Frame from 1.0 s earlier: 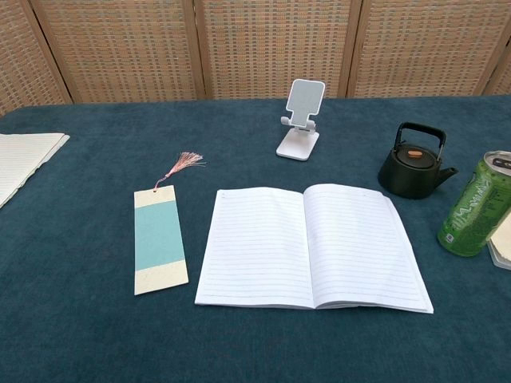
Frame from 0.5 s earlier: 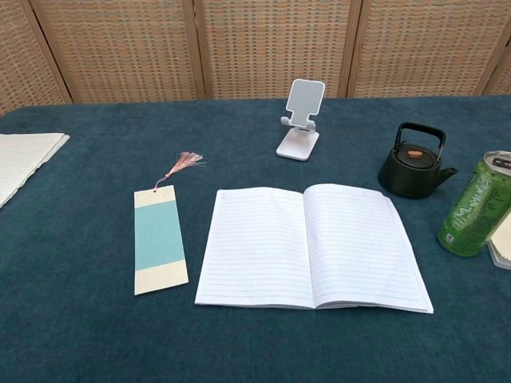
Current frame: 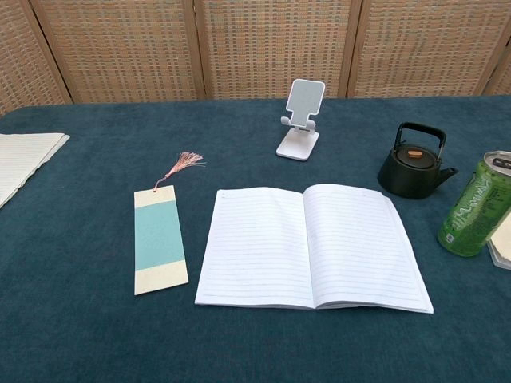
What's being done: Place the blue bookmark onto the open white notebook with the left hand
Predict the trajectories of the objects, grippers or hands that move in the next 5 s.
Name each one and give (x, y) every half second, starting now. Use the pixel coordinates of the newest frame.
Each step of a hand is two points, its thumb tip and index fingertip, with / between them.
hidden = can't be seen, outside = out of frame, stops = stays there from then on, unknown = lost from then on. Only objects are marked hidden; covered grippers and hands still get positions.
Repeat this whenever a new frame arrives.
blue bookmark with pink tassel: (157, 237) (157, 237) (157, 237) (157, 237) (157, 237) (157, 237) (157, 237) (156, 237) (155, 236) (166, 220) (203, 206)
left robot hand: outside (22, 187)/(89, 84) (67, 211)/(137, 166) (97, 231)/(158, 201) (118, 235)/(175, 209) (124, 244)/(178, 221) (129, 246)/(181, 225) (131, 246)/(181, 226) (131, 244)/(180, 226) (143, 229)/(191, 210) (179, 211)/(228, 196)

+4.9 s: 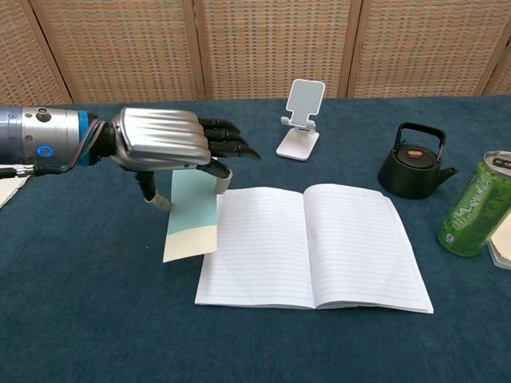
blue bookmark with pink tassel: (193, 203) (240, 220) (266, 234) (275, 241) (285, 243) stops
left robot hand: (170, 208)/(219, 192) (216, 223)/(266, 211) (243, 235)/(291, 226) (251, 242)/(299, 233) (258, 244)/(313, 235) (248, 213)/(304, 217) (243, 200)/(295, 213) (243, 213)/(289, 231) (243, 221)/(286, 240) (244, 220)/(287, 240) (242, 180)/(298, 191)

